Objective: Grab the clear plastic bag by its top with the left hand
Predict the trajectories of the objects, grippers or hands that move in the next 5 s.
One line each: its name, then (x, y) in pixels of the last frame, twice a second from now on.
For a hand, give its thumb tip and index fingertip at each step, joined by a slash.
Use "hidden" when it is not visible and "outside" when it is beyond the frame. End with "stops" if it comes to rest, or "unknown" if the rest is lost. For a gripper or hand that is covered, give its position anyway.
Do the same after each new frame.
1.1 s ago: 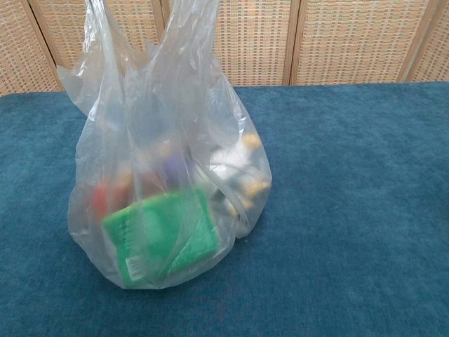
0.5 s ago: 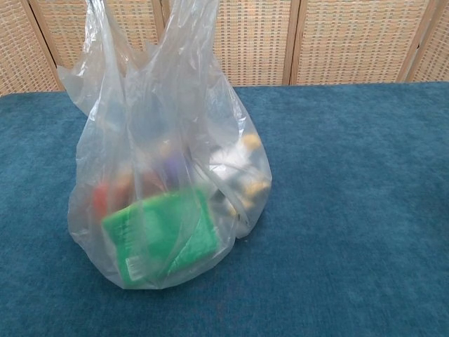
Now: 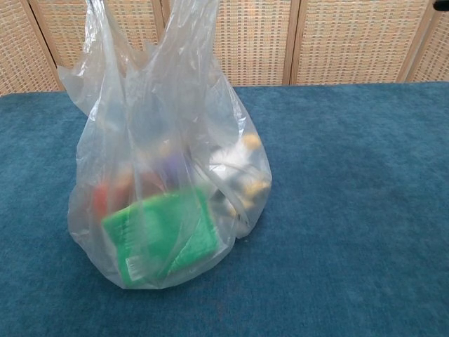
clear plastic bag with groceries: (166, 157) (166, 157) (166, 157) (163, 149) (153, 137) (147, 132) (146, 132) (150, 133) (156, 135) (162, 140) (167, 145)
left robot hand: outside outside outside outside outside outside (7, 0)/(56, 0) (25, 0)/(79, 0) (55, 0)/(116, 0) (92, 0)/(157, 0) (152, 0)/(218, 0)
right robot hand: (448, 0)/(434, 0) (340, 0)/(302, 0) outside outside outside outside outside outside outside outside outside

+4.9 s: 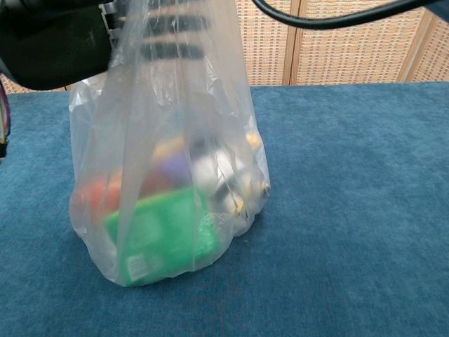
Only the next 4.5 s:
clear plastic bag with groceries: (167, 145) (169, 147) (172, 153) (179, 156) (184, 155) (191, 149) (197, 145) (198, 142) (182, 137) (196, 129)
left robot hand: (144, 0)/(210, 0) (187, 0)/(250, 0) (242, 6)/(300, 1) (283, 26)/(328, 13) (306, 16)/(340, 7) (322, 2)/(352, 0) (314, 0)/(354, 0) (287, 0)/(335, 0) outside outside

